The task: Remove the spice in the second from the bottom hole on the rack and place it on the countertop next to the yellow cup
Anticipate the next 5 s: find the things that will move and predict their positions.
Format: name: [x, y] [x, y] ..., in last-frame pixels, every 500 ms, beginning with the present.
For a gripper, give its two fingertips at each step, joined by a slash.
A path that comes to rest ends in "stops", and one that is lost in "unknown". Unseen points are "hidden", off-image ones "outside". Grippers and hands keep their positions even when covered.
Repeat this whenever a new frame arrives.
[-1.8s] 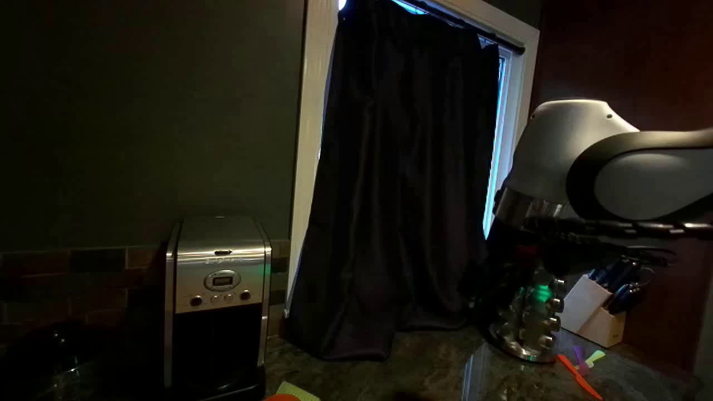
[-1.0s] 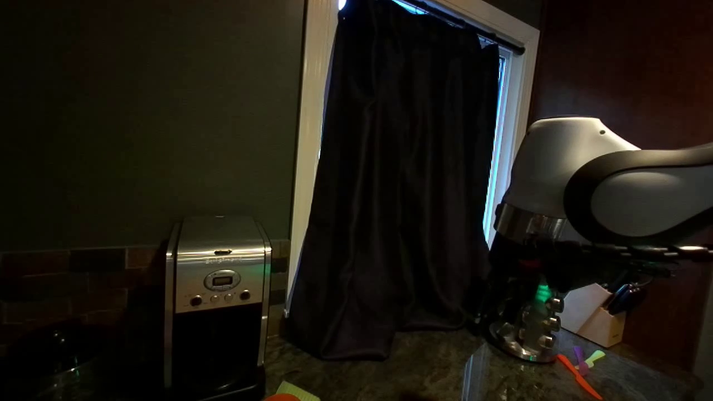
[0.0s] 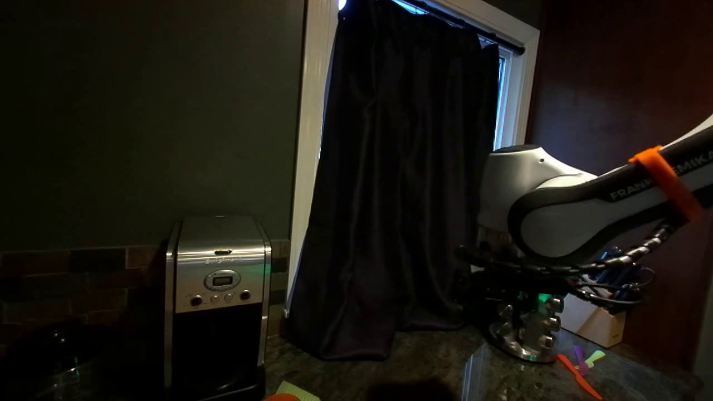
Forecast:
gripper: [512, 325]/[466, 319] [521, 338]/[478, 326] [529, 336]/[493, 319] [537, 329]/[506, 315] [532, 331]/[501, 318] [520, 327]/[491, 312] [519, 323]/[489, 309] [515, 319]/[486, 306] [512, 318]/[483, 305] [512, 318]/[483, 305] [516, 314]/[487, 303]

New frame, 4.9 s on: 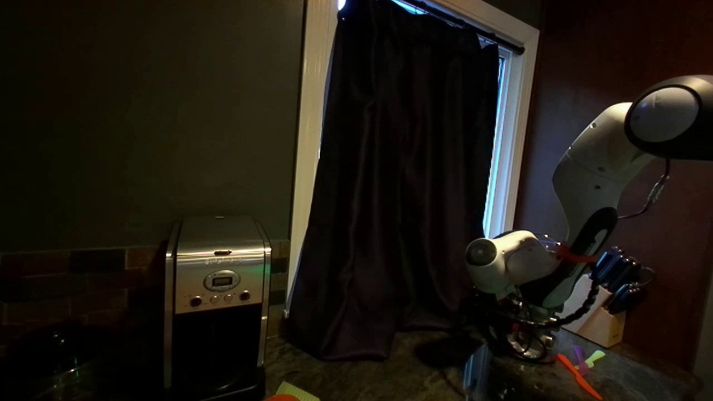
gripper: [515, 314]/[486, 303] [519, 316]/[489, 305] [519, 316]/[499, 309] [518, 316]/[501, 310] [517, 316]/[502, 310] [518, 318]/[502, 311] [515, 319]/[500, 312] [512, 319]/[498, 312] [509, 319]/[495, 311] stops

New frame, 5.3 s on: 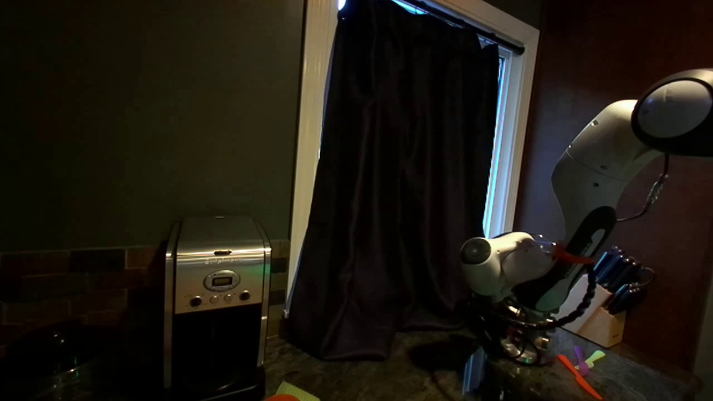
glass spice jar with silver lid: hidden hidden hidden hidden [488, 328] [480, 330] [472, 331] [458, 331] [450, 331] [449, 333] [439, 338]
gripper: [507, 320]/[492, 313] [504, 321]/[489, 313] [497, 321]/[482, 314] [491, 322]/[476, 315] [479, 334]/[463, 327] [477, 340]/[459, 333] [482, 328]/[462, 322] [471, 328]/[451, 321] [461, 331]/[442, 323] [461, 331]/[442, 323] [454, 338]/[433, 331]

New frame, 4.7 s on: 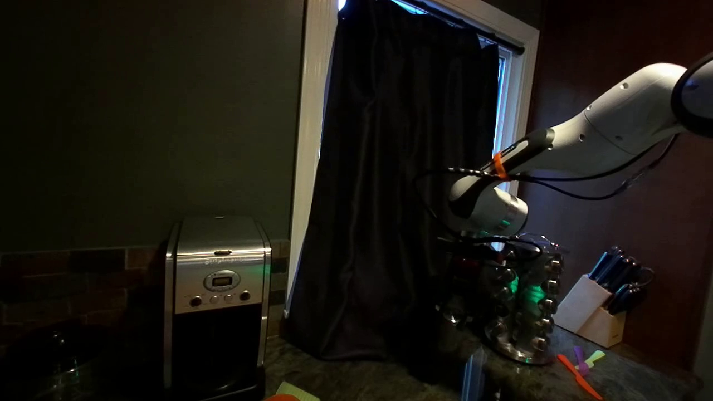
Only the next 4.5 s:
glass spice jar with silver lid: [448, 333] [432, 341] [414, 356] [396, 372] [388, 384] [382, 393] stops
gripper: [460, 332]/[441, 325] [445, 343]/[423, 337] [425, 358]/[402, 353] [409, 373]/[386, 369] [400, 385]/[377, 381] [395, 395]/[372, 391] [394, 398]/[372, 395] [395, 399]/[371, 396] [406, 386]/[365, 381] [430, 341]/[393, 341]

